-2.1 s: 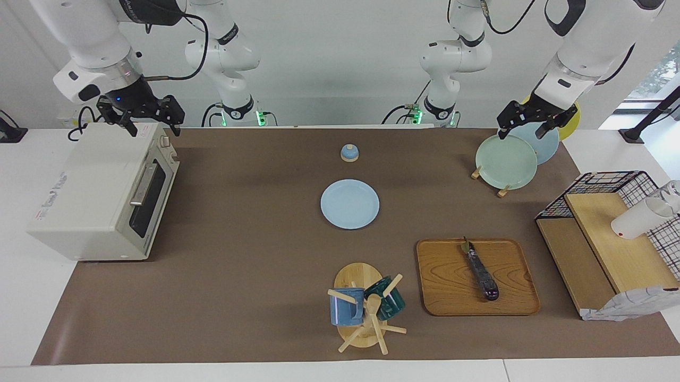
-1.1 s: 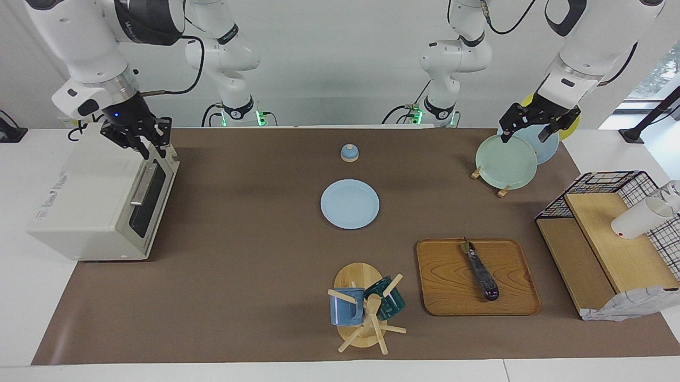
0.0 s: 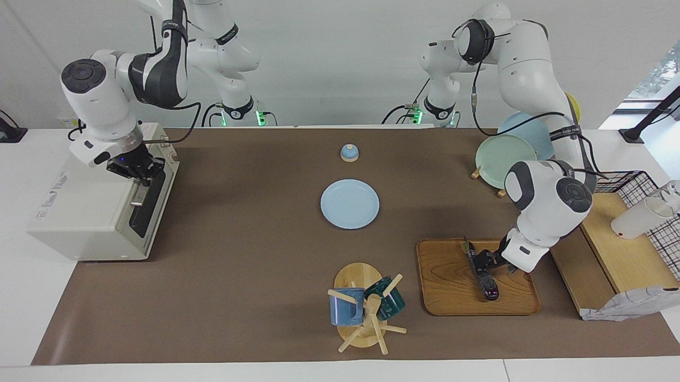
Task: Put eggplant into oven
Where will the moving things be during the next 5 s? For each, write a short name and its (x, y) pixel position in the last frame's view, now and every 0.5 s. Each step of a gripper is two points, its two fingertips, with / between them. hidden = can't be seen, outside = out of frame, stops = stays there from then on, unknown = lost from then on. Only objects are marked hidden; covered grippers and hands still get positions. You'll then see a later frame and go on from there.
dark purple eggplant: (482, 272) (482, 272) (484, 263) (421, 209) (351, 200) (350, 202) (350, 202) (350, 202) (350, 202) (333, 203) (244, 209)
light blue plate: (350, 204) (350, 204) (350, 204) (350, 204) (350, 204) (350, 204) (350, 204) (350, 204) (350, 204) (334, 205) (246, 209)
oven door with glass window: (150, 198) (153, 201) (170, 207) (179, 213) stops
robot's left gripper: (482, 271)/(511, 269) (474, 280)/(497, 279) (482, 272)/(493, 271) (418, 220)/(430, 218) (347, 207)/(357, 206) (347, 208)/(365, 207) (455, 204)/(486, 203) (496, 161)/(531, 160) (493, 145)/(527, 145) stops
robot's right gripper: (147, 184)/(147, 184) (160, 186)/(160, 186) (200, 202)/(201, 202) (214, 214)/(214, 214) (222, 220)/(222, 220) (253, 215)/(259, 215) (309, 194)/(322, 193) (372, 195)/(392, 193) (369, 198)/(383, 196) (361, 199)/(362, 199) (283, 206)/(284, 206)

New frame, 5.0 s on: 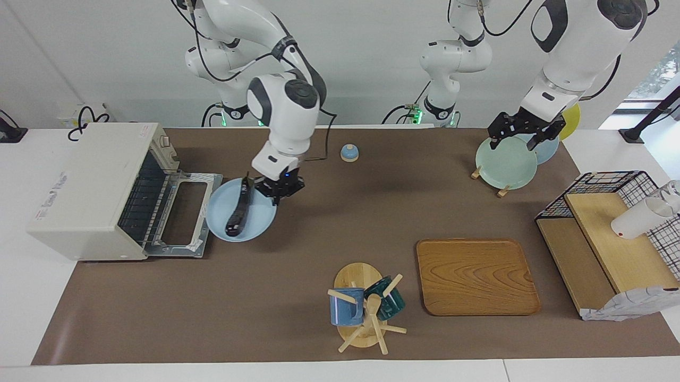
dark purple eggplant: (239, 209) (163, 207) (139, 211) (143, 210) (143, 209) (142, 209) (139, 209) hidden hidden hidden hidden
light blue plate: (241, 209) (167, 204) (146, 208) (150, 209) (149, 208) (146, 208) (137, 207) (126, 206) stops
oven door with glass window: (183, 214) (183, 214) (183, 214) (183, 214) (183, 214) (181, 213) (170, 208) (151, 199) stops
robot's right gripper: (277, 205)/(278, 205) (183, 198)/(184, 197) (177, 201)/(178, 201) (186, 201)/(197, 200) (221, 220)/(222, 220) (216, 221)/(217, 221) (202, 209)/(202, 209) (138, 180)/(139, 180) (122, 160)/(148, 158) (133, 157)/(173, 155) (136, 157)/(176, 155)

